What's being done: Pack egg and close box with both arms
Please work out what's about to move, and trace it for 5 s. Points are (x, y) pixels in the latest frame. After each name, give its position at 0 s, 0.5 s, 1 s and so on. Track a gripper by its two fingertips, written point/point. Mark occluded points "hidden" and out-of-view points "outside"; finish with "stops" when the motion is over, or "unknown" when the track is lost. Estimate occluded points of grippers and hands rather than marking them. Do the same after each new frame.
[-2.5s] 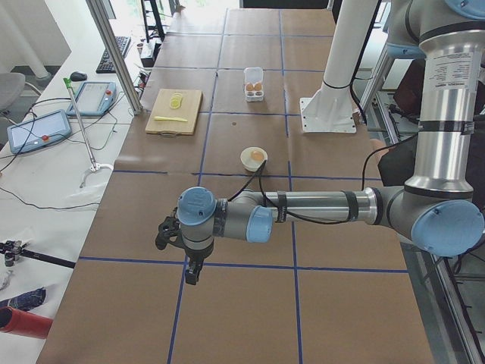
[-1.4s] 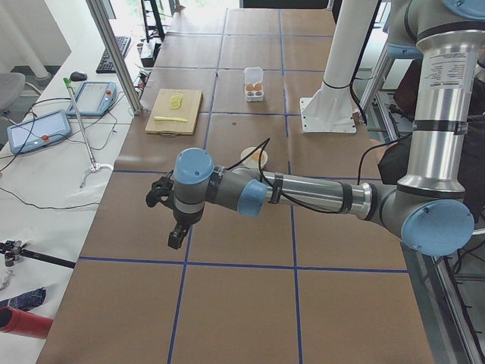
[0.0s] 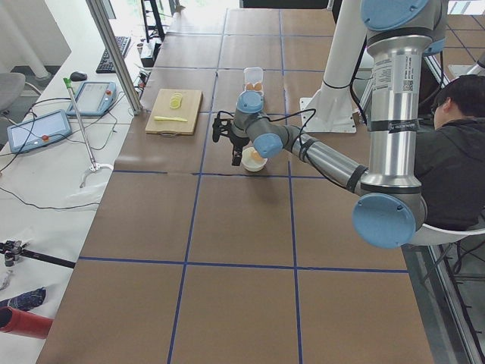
robot's left gripper: (234, 165)/(236, 146) (247, 160)/(247, 145) (251, 161)/(251, 148) (254, 161)/(255, 148) (257, 161)/(257, 148) (256, 162)/(257, 150) stops

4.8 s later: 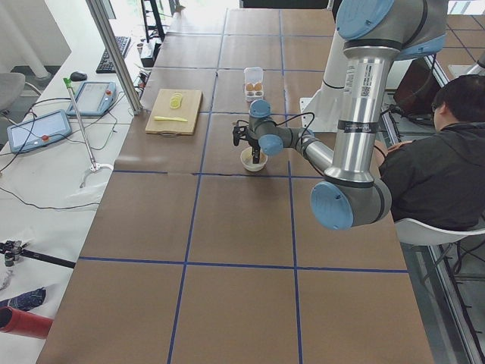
brown egg: (257, 155) (256, 157) (255, 158) (255, 158) (255, 158) (255, 158) (257, 155) (258, 153) (260, 151) (252, 127) (247, 106)
robot's left gripper: (255, 164)/(255, 153) (256, 164)/(257, 154) (258, 164)/(258, 154) (258, 164)/(258, 156) (258, 164)/(258, 156) (258, 164)/(258, 156) (257, 163)/(257, 155) (258, 162)/(258, 154) (262, 157)/(262, 148) (254, 131)/(253, 122) (248, 110)/(249, 102)

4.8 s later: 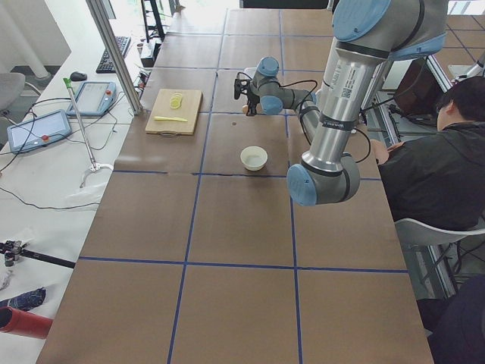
brown egg: (246, 109) (250, 99) (254, 90) (256, 90) stops
robot's left gripper: (248, 113)/(248, 105) (254, 103)/(255, 95) (255, 96)/(256, 88) (254, 92)/(255, 85) (255, 92)/(257, 85) (257, 92)/(259, 83) (256, 92)/(259, 77) (249, 89)/(252, 73) (240, 87)/(245, 73) (219, 90)/(226, 76) (206, 98)/(215, 87)
robot's right gripper: outside outside outside (243, 0)/outside (243, 0)/outside outside outside outside (240, 4)/(241, 0) (240, 29)/(241, 24) (247, 54)/(248, 52)

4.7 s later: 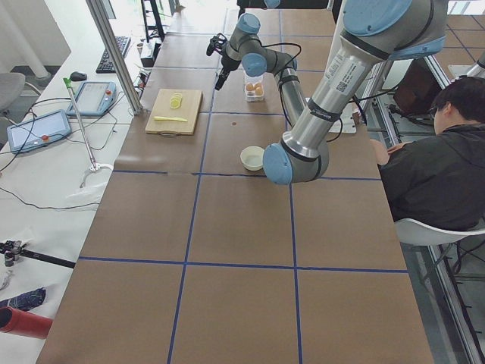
robot's left gripper: (212, 93)/(220, 80) (200, 101)/(211, 90) (194, 103)/(206, 94) (195, 103)/(207, 94) (195, 103)/(206, 94) (194, 106)/(206, 96) (200, 125)/(213, 114) (185, 149)/(200, 137) (157, 195)/(177, 181) (166, 244)/(186, 225) (179, 267)/(198, 245)
robot's right gripper: (243, 41)/(244, 37) (250, 58)/(250, 57) (254, 65)/(254, 65) (255, 74)/(255, 74) (253, 85)/(253, 85) (251, 85)/(251, 85) (241, 70)/(242, 67) (229, 55)/(229, 49) (227, 31)/(225, 23) (237, 4)/outside (246, 3)/outside

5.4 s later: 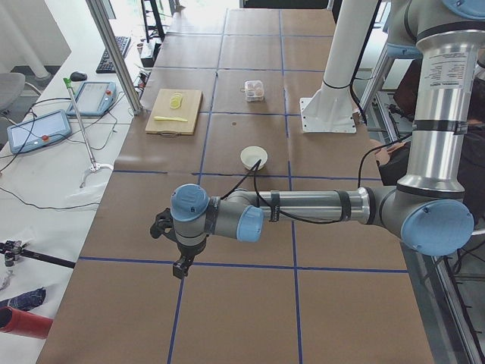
robot's left gripper: (185, 273)/(201, 248) (187, 274)/(201, 249) (184, 270)/(196, 245) (179, 264)/(191, 239) (180, 262)/(191, 236) (180, 261)/(190, 235) (183, 258)/(193, 232) (185, 253)/(194, 227) (185, 252)/(195, 227) (187, 252)/(196, 226) (189, 251)/(199, 226)
robot's right gripper: (248, 5)/outside outside outside outside outside outside outside outside (244, 3)/outside stops

